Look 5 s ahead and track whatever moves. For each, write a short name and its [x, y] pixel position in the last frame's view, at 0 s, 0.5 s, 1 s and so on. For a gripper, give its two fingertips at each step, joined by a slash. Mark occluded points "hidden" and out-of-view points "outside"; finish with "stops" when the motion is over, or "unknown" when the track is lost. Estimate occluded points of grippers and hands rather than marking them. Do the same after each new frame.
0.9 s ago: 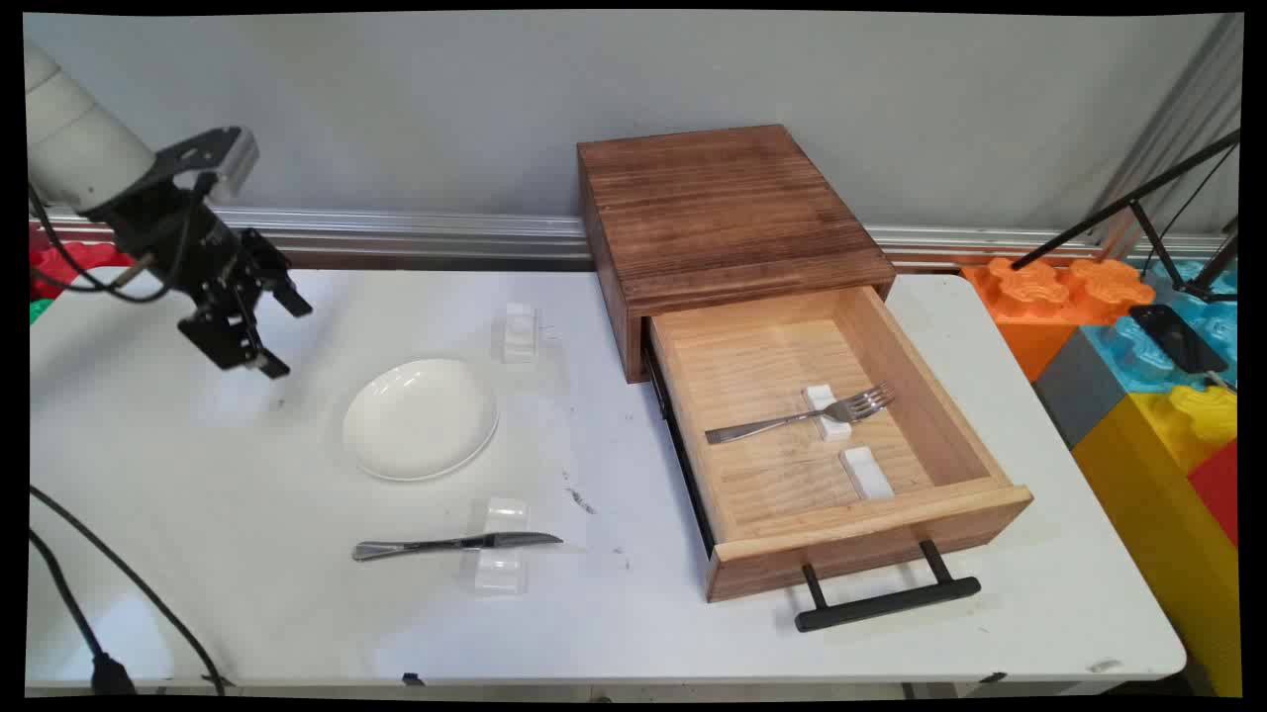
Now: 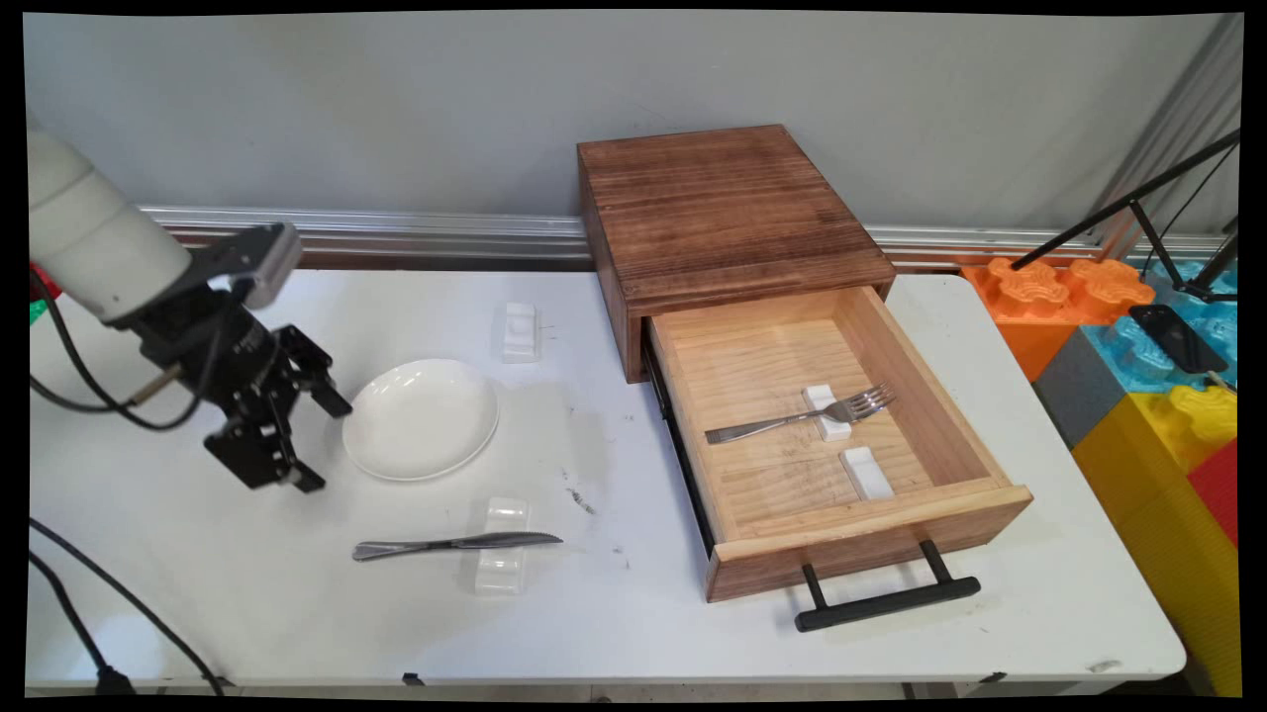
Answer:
silver table knife: [457, 544] [457, 544] [457, 544] [457, 544] [457, 544] [449, 538] [436, 527] [423, 517] [429, 476] [497, 437] [598, 411]
black robot gripper: [319, 487]/[348, 411] [366, 534]/[394, 454] [407, 562]/[434, 482] [433, 577]/[457, 496] [445, 579]/[467, 505] [443, 568]/[461, 509] [433, 550]/[445, 511] [422, 531]/[429, 512] [430, 494]/[436, 474] [499, 455]/[499, 433] [601, 429]/[597, 407]

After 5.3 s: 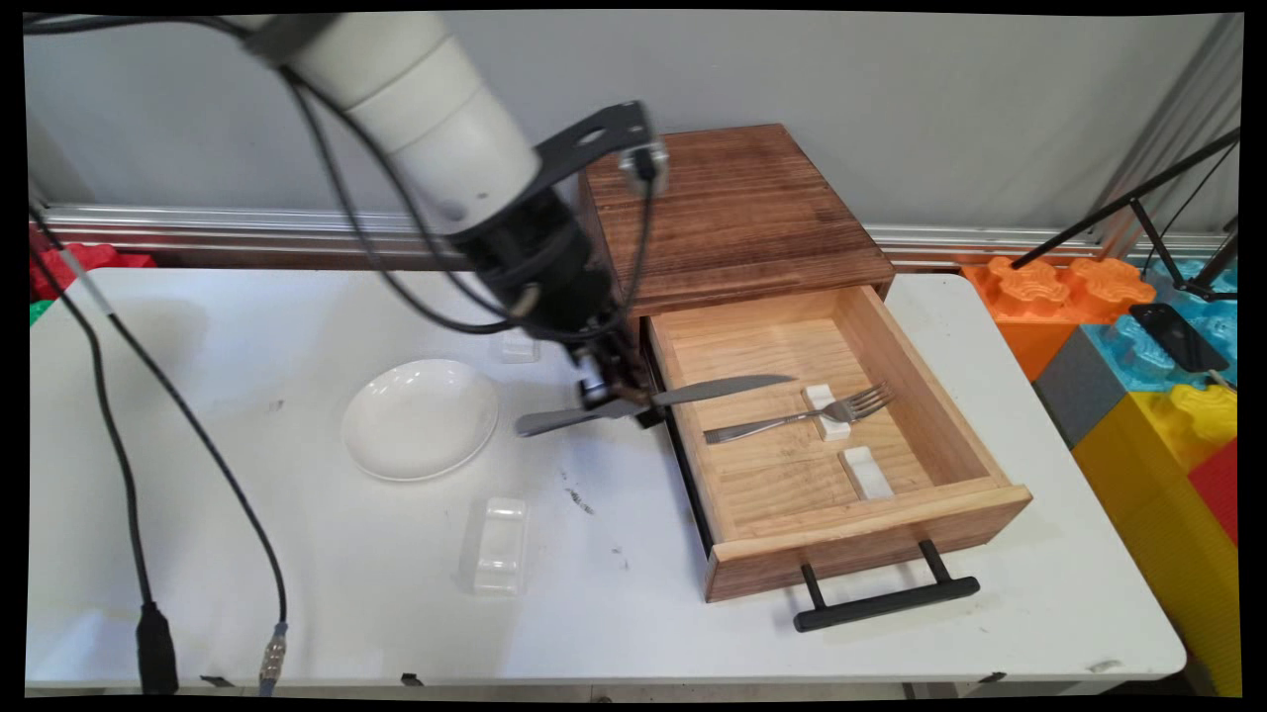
silver table knife: [655, 400] [740, 376] [810, 368] [851, 373] [867, 383] [861, 401] [847, 427] [842, 450] [841, 461] [840, 469] [839, 473]
black robot gripper: [659, 417]/[653, 396] [742, 396]/[734, 374] [812, 388]/[804, 368] [853, 393]/[845, 373] [869, 401]/[861, 382] [863, 419]/[855, 399] [849, 444]/[841, 426] [844, 466]/[836, 448] [843, 478]/[835, 460] [842, 487]/[834, 469] [841, 489]/[833, 471]

